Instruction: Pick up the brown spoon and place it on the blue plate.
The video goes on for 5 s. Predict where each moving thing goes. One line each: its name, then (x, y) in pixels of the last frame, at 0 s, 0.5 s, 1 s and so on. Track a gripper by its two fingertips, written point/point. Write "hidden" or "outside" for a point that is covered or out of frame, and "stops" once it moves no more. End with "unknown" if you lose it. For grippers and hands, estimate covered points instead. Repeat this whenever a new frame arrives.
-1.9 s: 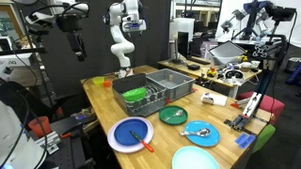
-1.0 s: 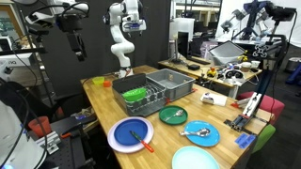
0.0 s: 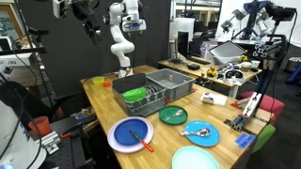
left gripper: (95, 44)/(101, 39) (100, 43)/(112, 38) (101, 44)/(114, 38) (99, 49)/(113, 45) (103, 53)/(115, 51) (106, 58)/(118, 57) (109, 61)/(120, 61) (116, 68)/(127, 69) (120, 71)/(130, 72) (122, 73)/(132, 74) (121, 73)/(132, 74)

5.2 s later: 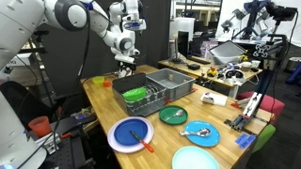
brown wooden spoon: (124, 78) (124, 78) (123, 78) (123, 76) (125, 71) (127, 67) (130, 62) (132, 67) (134, 76) (132, 83) (130, 89)
left gripper: (121, 73)/(132, 75) (122, 73)/(132, 74) (125, 73)/(129, 74) (124, 70)/(127, 71) (125, 65)/(127, 65) (126, 59)/(128, 59) (128, 52)/(130, 52) (129, 56)/(132, 56) (132, 63)/(134, 62) (131, 69)/(134, 68) (130, 75)/(133, 74)

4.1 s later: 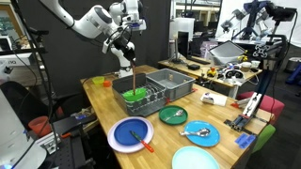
brown wooden spoon: (134, 78) (131, 84) (129, 91) (126, 97) (125, 106) (124, 114) (123, 118) (122, 118) (122, 117) stops
red-handled knife: (142, 141) (142, 141) (142, 141) (142, 141) (142, 141) (142, 141) (142, 141) (138, 142) (135, 142) stops
left gripper: (132, 65)/(135, 64) (131, 71)/(133, 70) (130, 77)/(132, 75) (129, 83)/(131, 81) (131, 92)/(133, 91) (133, 101)/(135, 101) (134, 107)/(136, 107) (133, 108)/(136, 109) (132, 108)/(135, 110) stops

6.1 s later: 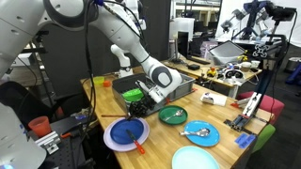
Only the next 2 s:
brown wooden spoon: (117, 116) (119, 118) (120, 120) (117, 125) (121, 126)
left gripper: (127, 115)/(128, 118) (129, 118)/(130, 121) (129, 121)/(131, 124) (128, 122)/(134, 126) (135, 117)/(144, 123)

